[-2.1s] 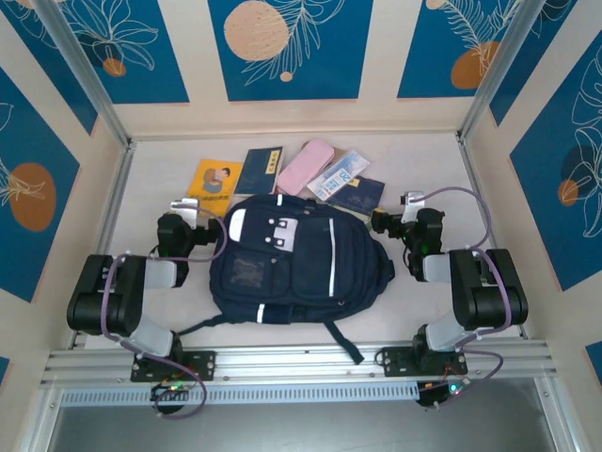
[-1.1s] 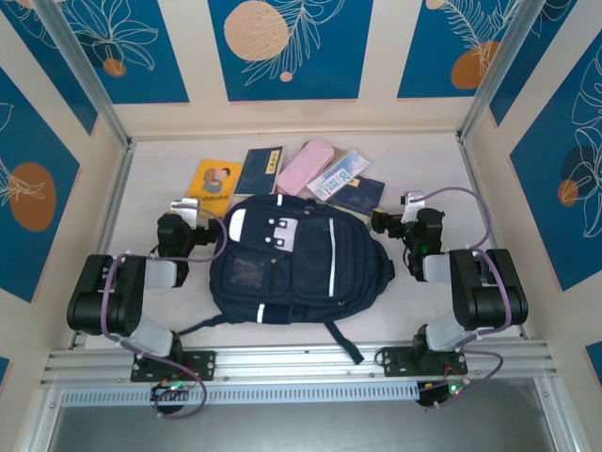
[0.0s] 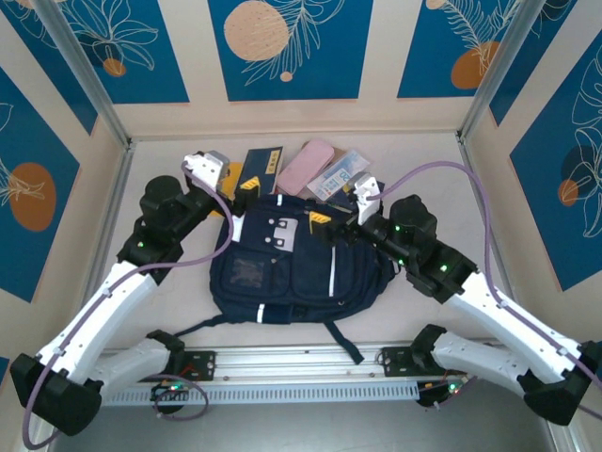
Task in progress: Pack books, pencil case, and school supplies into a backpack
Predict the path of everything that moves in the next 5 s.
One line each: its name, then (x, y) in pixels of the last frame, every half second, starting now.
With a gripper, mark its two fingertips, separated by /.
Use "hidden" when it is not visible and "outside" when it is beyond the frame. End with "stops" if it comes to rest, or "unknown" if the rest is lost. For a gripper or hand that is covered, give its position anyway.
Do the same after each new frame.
navy backpack: (297, 261) (297, 261) (297, 261) (295, 261) (284, 262) (278, 252) (274, 246) (268, 239) (262, 241) (253, 247) (263, 238)
robot's left gripper: (207, 155)/(245, 170) (194, 204)/(232, 200) (233, 233)/(265, 230) (220, 274)/(248, 270) (210, 278)/(241, 273) (213, 247)/(246, 245) (230, 196)/(268, 195) (279, 204)/(312, 220) (288, 209)/(288, 209) (241, 223)/(241, 223) (243, 239)/(243, 239)
robot's right gripper: (322, 198)/(358, 180) (374, 197)/(411, 203) (373, 240)/(399, 255) (377, 250)/(389, 257) (365, 239)/(365, 240) (339, 208)/(339, 208) (331, 194)/(331, 195) (328, 184)/(328, 185) (324, 169)/(328, 185) (371, 148)/(377, 179) (333, 200)/(344, 234)

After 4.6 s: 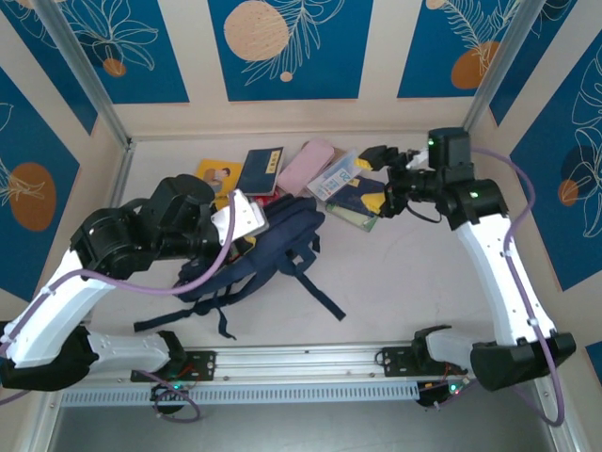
navy backpack: (251, 249) (266, 235) (281, 222) (295, 209) (333, 202) (306, 240) (294, 256) (295, 256) (296, 254) (297, 246) (301, 239)
navy book with yellow label: (354, 193) (354, 193) (354, 193) (354, 193) hidden (356, 191) (356, 191) (356, 191) (356, 191) (359, 190) (368, 191)
clear ruler set pouch: (339, 175) hidden hidden hidden hidden (333, 172) (333, 172) (333, 172) (333, 172) (336, 170) (349, 163)
robot's left gripper: (242, 228)/(242, 228) (242, 240)/(242, 240) (238, 245)/(238, 245) (239, 231)/(239, 231) (280, 189)/(287, 212) (252, 193)/(278, 205) (213, 241)/(246, 239) (207, 291)/(235, 279) (220, 290)/(240, 282) (218, 248)/(243, 242) (203, 244)/(231, 236)
robot's right gripper: (364, 156)/(370, 188) (331, 208)/(342, 242) (316, 217)/(319, 228) (337, 142)/(337, 146) (402, 153)/(403, 157) (378, 220)/(380, 227) (338, 250)/(363, 263) (319, 243)/(345, 244) (298, 261)/(312, 257) (307, 241)/(307, 241) (309, 224)/(314, 227)

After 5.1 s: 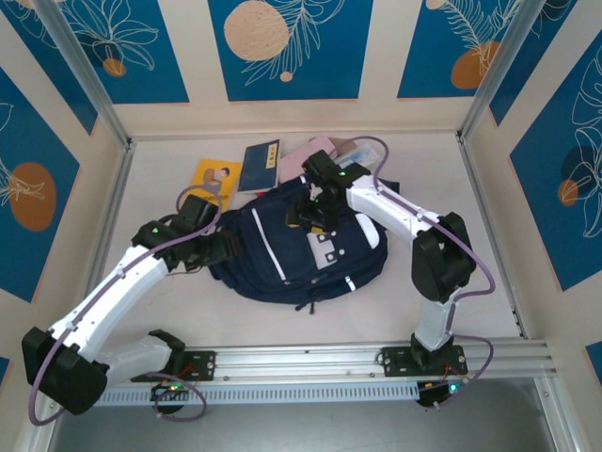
navy backpack: (302, 241) (302, 241) (302, 240) (298, 225) (294, 220) (297, 226) (309, 220) (312, 219) (311, 219) (310, 219) (302, 226)
blue book with yellow label: (259, 167) (259, 167) (259, 167) (259, 165) (260, 164) (261, 159) (262, 155) stops
navy book with yellow label: (369, 191) (369, 191) (369, 191) (368, 189) (368, 188) (373, 186) (384, 187) stops
pink pencil case: (308, 159) (308, 159) (308, 159) (308, 159) (309, 158) (309, 154) (312, 149) stops
clear ruler set pouch: (350, 163) (350, 163) (350, 163) (352, 163) (356, 163) (358, 163) (369, 157) stops
pale green booklet: hidden (371, 206) (371, 206) (371, 206) (371, 206) (373, 208) (383, 208) stops
robot's left gripper: (194, 253)/(221, 243) (163, 264)/(189, 246) (161, 268)/(184, 251) (204, 248)/(221, 244) (247, 265)/(265, 268) (233, 268)/(251, 271) (248, 271)/(268, 277) (274, 265)/(291, 275) (288, 269)/(288, 269) (263, 266)/(263, 266) (240, 259)/(240, 259)
robot's right gripper: (299, 218)/(319, 223) (256, 245)/(284, 238) (265, 255)/(272, 252) (268, 211)/(269, 211) (264, 199)/(265, 199) (268, 218)/(268, 218) (277, 218)/(278, 218) (279, 218)/(279, 218) (279, 218)/(279, 218) (279, 217)/(279, 217) (269, 209)/(269, 209)

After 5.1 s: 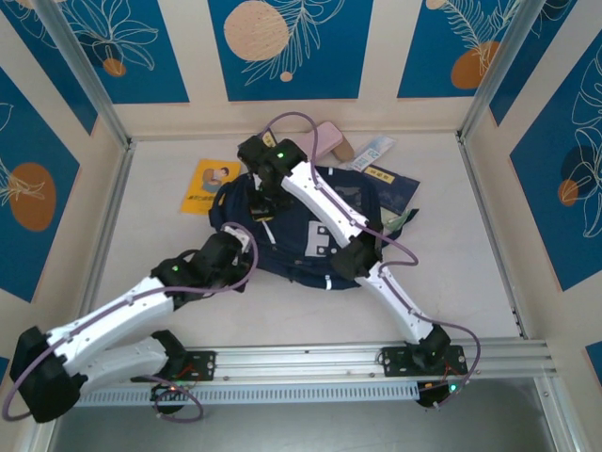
navy backpack: (299, 228) (299, 241) (322, 260) (324, 255) (325, 250) (328, 256) (329, 257) (330, 256) (331, 259) (334, 261) (343, 251)
robot's left gripper: (236, 258)/(236, 258) (227, 272)/(227, 272) (234, 278)/(234, 278) (242, 279)/(242, 279) (246, 275)/(246, 275) (249, 281)/(249, 281) (261, 279)/(261, 279) (263, 278)/(263, 278) (255, 269)/(255, 269) (248, 259)/(248, 259) (262, 256)/(262, 256)
robot's right gripper: (268, 209)/(268, 209) (269, 233)/(270, 233) (298, 252)/(298, 252) (307, 257)/(307, 256) (311, 244)/(311, 243) (319, 250)/(320, 233) (294, 293)/(304, 271) (288, 285)/(290, 282) (304, 284)/(305, 283) (322, 275)/(322, 274) (343, 277)/(345, 261)

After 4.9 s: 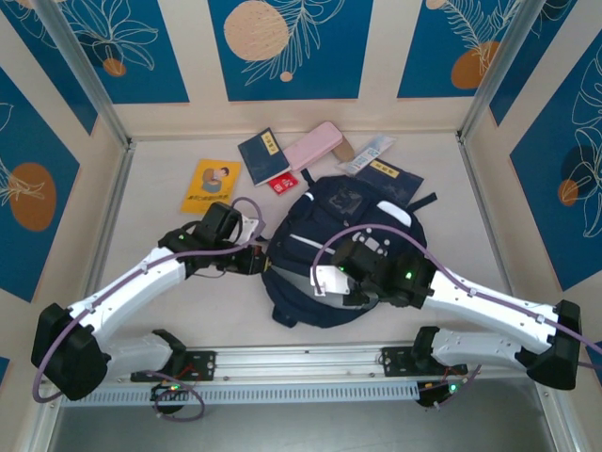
yellow picture book: (212, 187) (212, 187) (212, 187) (212, 187) (212, 187) (212, 187) (212, 187) (212, 187) (212, 187) (212, 187) (219, 212)
robot's left gripper: (258, 258)/(258, 258) (269, 256)/(269, 256) (273, 254)/(273, 254) (271, 253)/(271, 253) (269, 240)/(269, 240) (279, 222)/(279, 222) (276, 198)/(287, 197) (223, 188)/(246, 185) (200, 187)/(233, 181) (199, 178)/(224, 171) (206, 196)/(229, 186)
robot's right gripper: (343, 266)/(343, 264) (299, 272)/(311, 247) (286, 267)/(295, 252) (296, 259)/(296, 258) (299, 267)/(299, 266) (299, 271)/(299, 270) (300, 258)/(300, 258) (282, 255)/(287, 251) (296, 228)/(316, 218) (324, 231)/(339, 228) (323, 231)/(339, 229)

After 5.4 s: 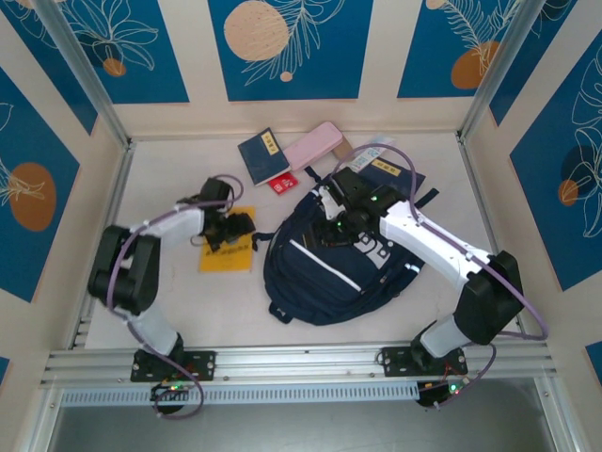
yellow picture book: (228, 239) (230, 253) (232, 267) (232, 270) (232, 270) (235, 255) (240, 236) (245, 218) (260, 210) (274, 206) (279, 205)
robot's left gripper: (220, 243)/(243, 231) (192, 266)/(215, 250) (192, 272)/(210, 259) (196, 277)/(211, 264) (199, 274)/(209, 266) (198, 276)/(210, 267) (189, 255)/(216, 233) (206, 238)/(231, 215) (236, 218)/(257, 197) (250, 214)/(266, 197) (269, 201)/(277, 187)
robot's right gripper: (315, 235)/(331, 234) (278, 238)/(289, 239) (244, 255)/(259, 256) (249, 264)/(268, 265) (245, 263)/(261, 264) (250, 258)/(251, 258) (245, 233)/(245, 233) (264, 209)/(264, 210) (291, 196)/(291, 197) (300, 198)/(300, 198) (309, 195)/(315, 202)

